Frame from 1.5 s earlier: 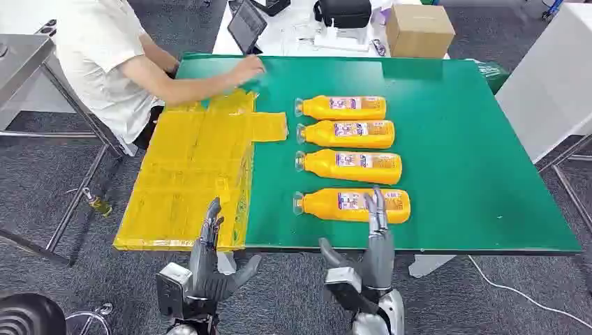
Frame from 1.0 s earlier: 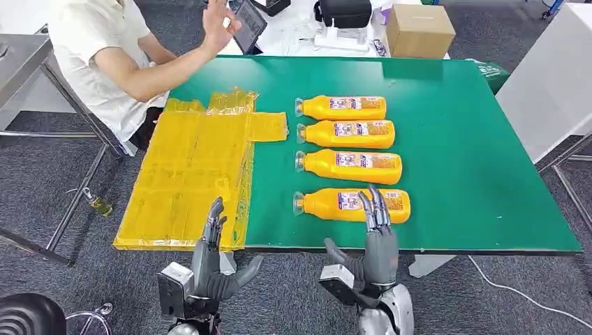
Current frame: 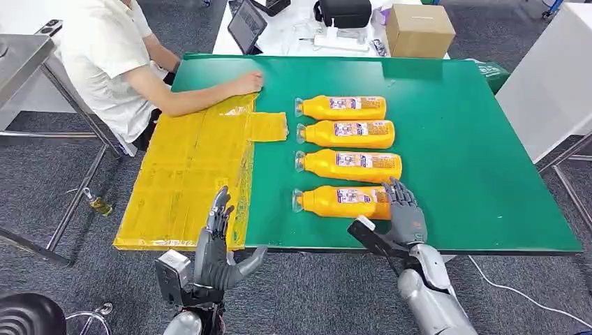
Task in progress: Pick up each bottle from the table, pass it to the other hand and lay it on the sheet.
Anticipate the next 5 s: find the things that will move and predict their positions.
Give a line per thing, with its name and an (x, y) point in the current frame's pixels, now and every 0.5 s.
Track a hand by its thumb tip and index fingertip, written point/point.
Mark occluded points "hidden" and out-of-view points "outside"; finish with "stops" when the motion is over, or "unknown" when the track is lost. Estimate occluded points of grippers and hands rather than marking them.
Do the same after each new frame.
orange detergent bottle: (351, 202) (347, 200) (344, 198) (343, 205) (343, 204) (344, 193) (339, 191) (320, 194) (289, 208) (258, 222) (250, 223)
left robot hand: (265, 247)/(226, 187) (265, 245)/(224, 185) (264, 243)/(223, 183) (263, 242)/(222, 182) (263, 242)/(222, 182) (268, 239)/(230, 177) (268, 237)/(230, 176) (265, 235)/(229, 179) (266, 236)/(234, 183) (267, 238)/(239, 188) (265, 231)/(240, 185)
right robot hand: (368, 225)/(385, 183) (364, 223)/(380, 181) (361, 221)/(376, 180) (360, 226)/(371, 180) (359, 225)/(370, 180) (363, 215)/(372, 179) (361, 215)/(366, 182) (345, 222)/(344, 189) (312, 240)/(313, 201) (279, 257)/(281, 212) (268, 260)/(270, 214)

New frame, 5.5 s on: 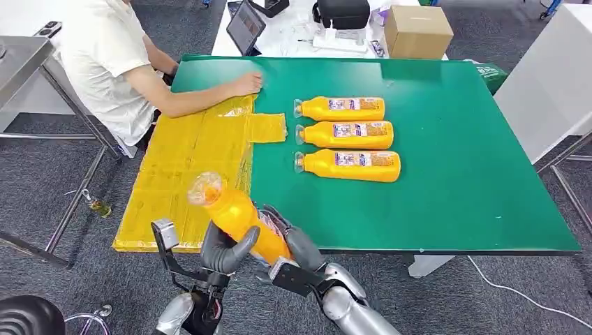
orange detergent bottle: (244, 222) (222, 217) (218, 206) (230, 197) (229, 197) (231, 199) (231, 199) (231, 199) (229, 173) (224, 109) (223, 95)
orange detergent bottle: (350, 166) (350, 166) (350, 166) (350, 166) (350, 166) (350, 166) (353, 178) (358, 194) (361, 203) (362, 201) (360, 198)
left robot hand: (256, 228)/(232, 195) (242, 224)/(199, 202) (235, 219)/(208, 190) (238, 215)/(241, 178) (249, 214)/(252, 174) (263, 209)/(256, 171) (265, 208)/(249, 163) (261, 207)/(232, 152) (259, 208)/(222, 146) (260, 211)/(223, 147) (263, 213)/(228, 148)
right robot hand: (258, 276)/(260, 210) (274, 258)/(294, 199) (316, 218)/(368, 168) (320, 201)/(388, 157) (308, 208)/(369, 159) (301, 213)/(356, 167) (326, 217)/(367, 170) (359, 221)/(385, 174) (380, 223)/(398, 176) (383, 223)/(405, 177) (382, 218)/(401, 172)
human hand: (258, 78)/(263, 83) (259, 78)/(264, 83) (261, 76)/(265, 82) (261, 77)/(265, 83) (260, 78)/(264, 83) (272, 79)/(277, 83) (291, 118)/(295, 129) (304, 153)/(307, 169) (297, 153)/(300, 170) (262, 101)/(265, 111) (258, 101)/(261, 109)

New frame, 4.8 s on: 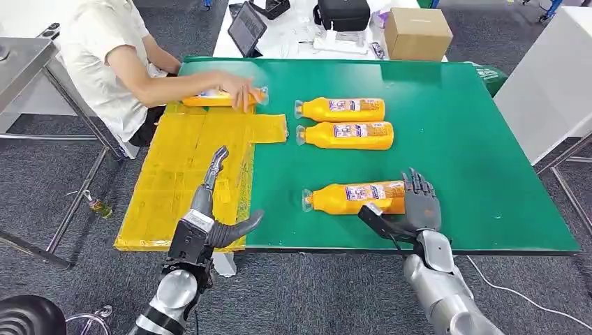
orange detergent bottle: (361, 198) (360, 197) (353, 195) (347, 192) (339, 187) (320, 176) (265, 193) (222, 205) (207, 205) (202, 199) (207, 185)
left robot hand: (262, 212)/(226, 147) (265, 215)/(230, 149) (259, 210)/(224, 153) (253, 206)/(218, 158) (249, 207)/(217, 165) (258, 224)/(236, 179) (268, 223)/(244, 175) (266, 220)/(245, 176) (253, 219)/(235, 184) (240, 216)/(219, 181) (224, 205)/(199, 167)
right robot hand: (384, 218)/(404, 173) (380, 217)/(397, 171) (378, 218)/(390, 176) (375, 219)/(383, 182) (367, 219)/(375, 184) (335, 214)/(355, 177) (294, 229)/(306, 184) (261, 243)/(269, 192) (251, 258)/(263, 205) (278, 262)/(298, 206) (338, 231)/(371, 180)
human hand: (258, 90)/(260, 99) (258, 118)/(264, 124) stops

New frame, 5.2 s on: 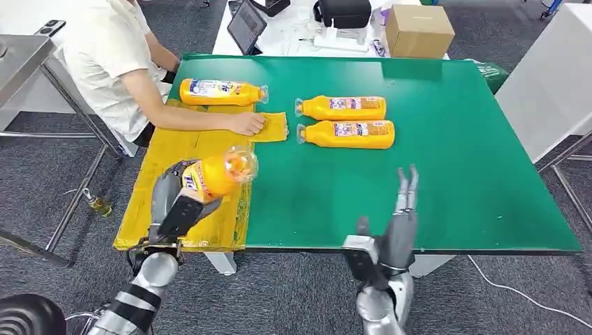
orange detergent bottle: (209, 180) (222, 175) (228, 184) (235, 195) (238, 199) (238, 199) (237, 198) (232, 177) (222, 116) (220, 110) (220, 108)
orange detergent bottle: (347, 134) (347, 134) (347, 134) (347, 134) (354, 156) (365, 192) (364, 198) (364, 201) (364, 198) (362, 196) (360, 195)
left robot hand: (217, 201)/(191, 162) (213, 192)/(214, 155) (219, 203)/(220, 167) (238, 213)/(239, 170) (247, 203)/(240, 154) (246, 181)/(228, 129) (250, 196)/(221, 137) (256, 208)/(217, 144) (265, 212)/(223, 146) (266, 210)/(225, 143) (268, 208)/(226, 140)
right robot hand: (363, 218)/(401, 169) (381, 213)/(421, 164) (355, 213)/(400, 167) (333, 210)/(387, 167) (327, 211)/(382, 169) (329, 216)/(379, 172) (363, 224)/(395, 180) (390, 228)/(408, 183) (392, 221)/(411, 175) (389, 218)/(395, 176) (386, 217)/(390, 180)
human hand: (259, 116)/(265, 121) (259, 116)/(265, 121) (259, 116)/(265, 121) (271, 110)/(276, 115) (295, 133)/(303, 138) (326, 176)/(338, 181) (297, 180)/(300, 198) (272, 163)/(268, 189) (255, 112)/(257, 130) (251, 139)/(254, 147) (250, 144)/(254, 151)

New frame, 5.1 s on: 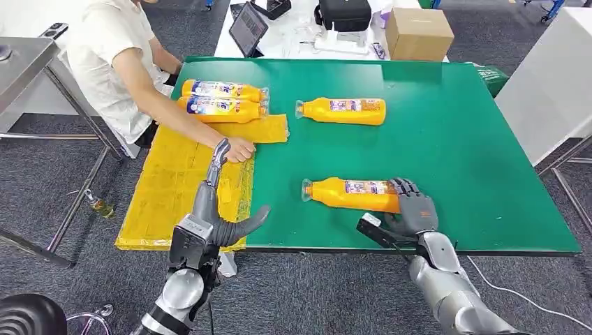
orange detergent bottle: (359, 194) (353, 192) (346, 176) (309, 177) (245, 192) (219, 189) (205, 188) (202, 179) (203, 165) (206, 167) (220, 187)
left robot hand: (268, 207)/(227, 140) (267, 206)/(226, 146) (258, 216)/(225, 173) (263, 217)/(229, 179) (268, 209)/(234, 170) (249, 200)/(221, 171) (232, 198)/(204, 179) (224, 194)/(194, 168) (218, 186)/(187, 148) (199, 191)/(206, 145) (220, 205)/(225, 162)
right robot hand: (386, 217)/(389, 181) (386, 221)/(389, 185) (363, 215)/(382, 180) (328, 218)/(347, 179) (277, 230)/(291, 186) (250, 246)/(267, 188) (245, 254)/(258, 191) (330, 245)/(357, 189) (453, 231)/(507, 184) (500, 226)/(558, 186) (456, 218)/(499, 177)

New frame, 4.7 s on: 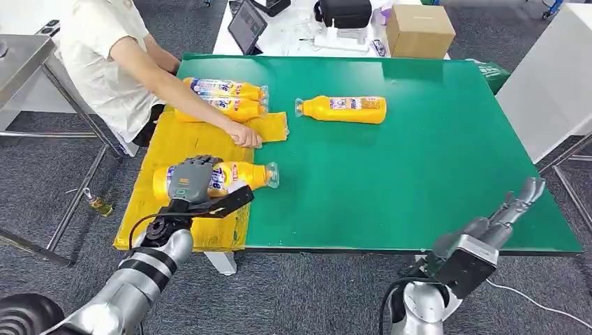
orange detergent bottle: (214, 180) (223, 191) (230, 196) (231, 196) (231, 196) (223, 188) (217, 161) (217, 131) stops
orange detergent bottle: (342, 109) (342, 109) (342, 111) (354, 135) (359, 193) (359, 204) (359, 202) (358, 201) (357, 200) (357, 197) (363, 192)
left robot hand: (205, 198)/(219, 158) (228, 209)/(228, 164) (245, 212)/(241, 159) (247, 199)/(223, 143) (257, 210)/(220, 146) (265, 219)/(225, 149) (270, 222)/(230, 148) (272, 220)/(232, 145) (272, 219)/(233, 144) (273, 219)/(232, 145) (270, 221)/(231, 151)
right robot hand: (479, 221)/(531, 180) (444, 217)/(482, 176) (431, 214)/(467, 174) (418, 214)/(464, 178) (392, 225)/(424, 182) (391, 228)/(414, 182) (392, 227)/(410, 180) (386, 224)/(400, 177) (382, 222)/(391, 179) (384, 221)/(390, 183) (388, 222)/(397, 185)
human hand: (258, 137)/(262, 144) (259, 138)/(263, 145) (303, 105)/(299, 116) (328, 125)/(316, 142) (327, 183)/(313, 197) (287, 180)/(283, 200) (257, 149)/(258, 173) (266, 96)/(266, 113) (281, 64)/(286, 69) (283, 68)/(287, 73) (284, 68)/(289, 73)

